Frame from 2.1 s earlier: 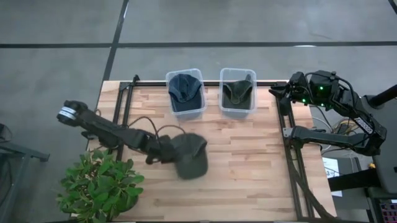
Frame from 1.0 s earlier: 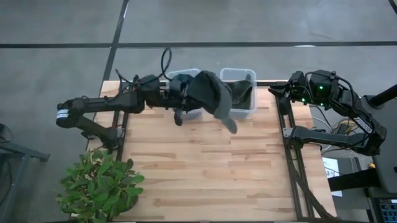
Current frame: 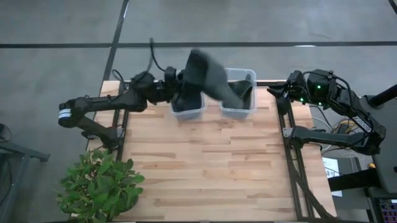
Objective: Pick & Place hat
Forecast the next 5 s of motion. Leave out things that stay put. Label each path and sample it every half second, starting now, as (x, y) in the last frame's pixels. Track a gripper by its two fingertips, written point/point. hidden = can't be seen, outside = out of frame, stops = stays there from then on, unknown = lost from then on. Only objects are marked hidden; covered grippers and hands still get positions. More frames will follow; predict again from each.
dark green baseball cap: (210, 77) (206, 56) (209, 67) (208, 68) (217, 63) (219, 62) (219, 62) (220, 61) (223, 60) (228, 58) (232, 68)
robot's left gripper: (204, 85)/(204, 85) (201, 69)/(201, 69) (203, 78)/(204, 78) (199, 80)/(199, 80) (205, 74)/(205, 74) (206, 72)/(206, 73) (206, 73)/(207, 73) (207, 73)/(207, 73) (207, 73)/(209, 75) (199, 73)/(206, 78) (184, 68)/(190, 75)
robot's right gripper: (267, 90)/(268, 88) (261, 89)/(263, 87) (259, 87)/(260, 85) (255, 85)/(256, 83) (248, 83)/(250, 77) (244, 82)/(247, 72) (234, 77)/(237, 68) (237, 69)/(237, 68) (239, 66)/(239, 66) (243, 62)/(243, 62) (251, 67)/(251, 67)

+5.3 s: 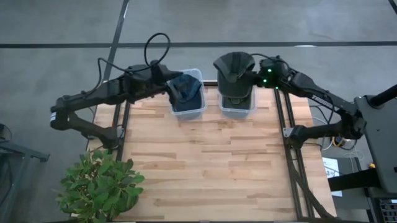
dark green baseball cap: (235, 74) (236, 80) (237, 84) (237, 87) (238, 90) stops
robot's left gripper: (182, 73)/(187, 80) (172, 72)/(176, 81) (172, 73)/(176, 83) (172, 73)/(176, 83) (172, 73)/(176, 82) (173, 73)/(176, 83) (176, 74)/(179, 84) (180, 75)/(183, 85) (178, 74)/(182, 84) (169, 83)/(172, 92) (159, 98)/(159, 107)
robot's right gripper: (246, 77)/(246, 77) (248, 83)/(248, 83) (247, 85)/(247, 85) (245, 90)/(248, 90) (255, 91)/(258, 91) (252, 86)/(252, 86) (246, 92)/(246, 92) (241, 96)/(241, 96) (241, 84)/(241, 84) (265, 84)/(265, 84) (276, 91)/(276, 91)

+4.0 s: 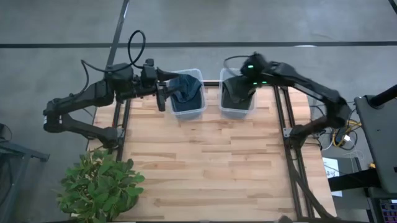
robot's left gripper: (178, 74)/(182, 84) (169, 83)/(172, 92) (159, 98)/(159, 107) (148, 109)/(148, 117) (156, 118)/(156, 124) stops
robot's right gripper: (241, 84)/(241, 84) (265, 84)/(265, 84) (276, 91)/(276, 91) (280, 95)/(280, 95) (262, 105)/(262, 105) (258, 106)/(258, 106) (259, 107)/(259, 107) (256, 106)/(256, 106) stops

